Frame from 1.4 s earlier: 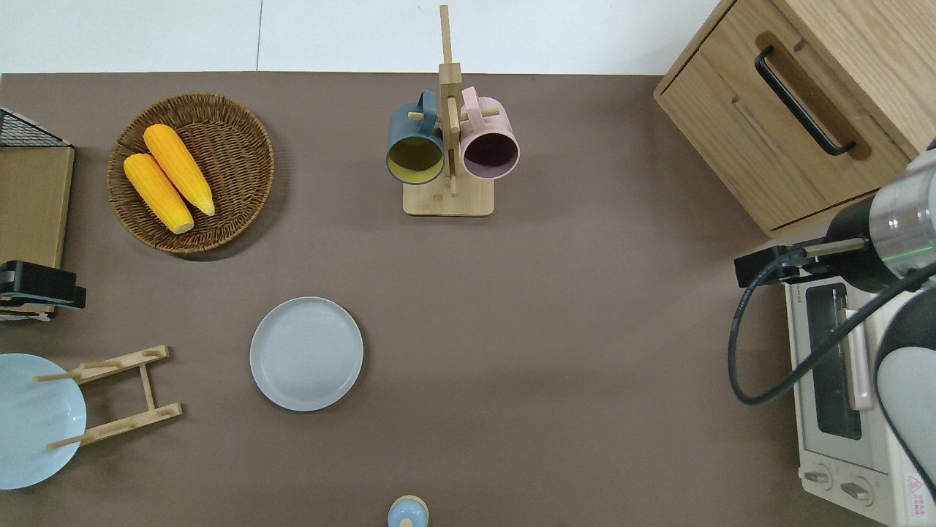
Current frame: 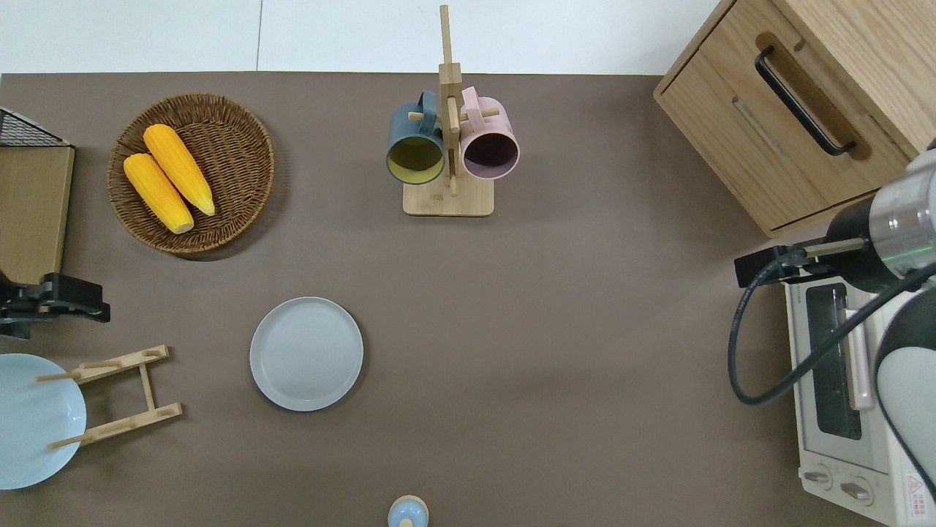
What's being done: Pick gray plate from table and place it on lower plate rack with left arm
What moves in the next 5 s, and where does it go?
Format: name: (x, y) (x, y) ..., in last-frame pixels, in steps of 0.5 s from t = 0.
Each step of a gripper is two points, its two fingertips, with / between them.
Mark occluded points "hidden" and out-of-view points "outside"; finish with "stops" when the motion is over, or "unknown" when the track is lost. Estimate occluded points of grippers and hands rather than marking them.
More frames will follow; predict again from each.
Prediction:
gray plate: (306, 353) (306, 353) (306, 353) (306, 353) (304, 354) (306, 345) (307, 337) (298, 338) (251, 344) (222, 346) (155, 358)
robot's left gripper: (131, 318)/(60, 335) (208, 339)/(150, 357) (249, 355)/(196, 373) (265, 356)/(215, 376) (286, 353)/(242, 372) (268, 360)/(260, 364) (268, 360)/(263, 362) (237, 362)/(233, 364) (198, 363)/(192, 365) (142, 367)/(135, 368) (49, 373)/(41, 374)

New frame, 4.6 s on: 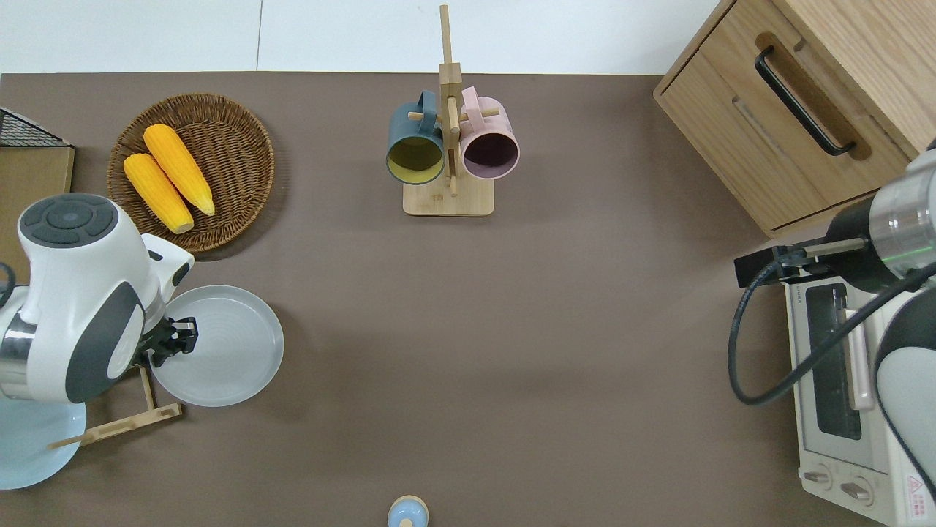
gray plate: (218, 346) (140, 361) (79, 382) (86, 401) (89, 405) (92, 407) (100, 399) stops
robot's left gripper: (125, 368)/(119, 369) (34, 372)/(26, 372) (8, 376)/(7, 376) (19, 398)/(18, 398) (18, 410)/(17, 410) (26, 409)/(26, 409) (47, 401)/(33, 402) (109, 379)/(39, 390) (137, 355)/(55, 381) (112, 301)/(39, 345) (85, 297)/(6, 322)

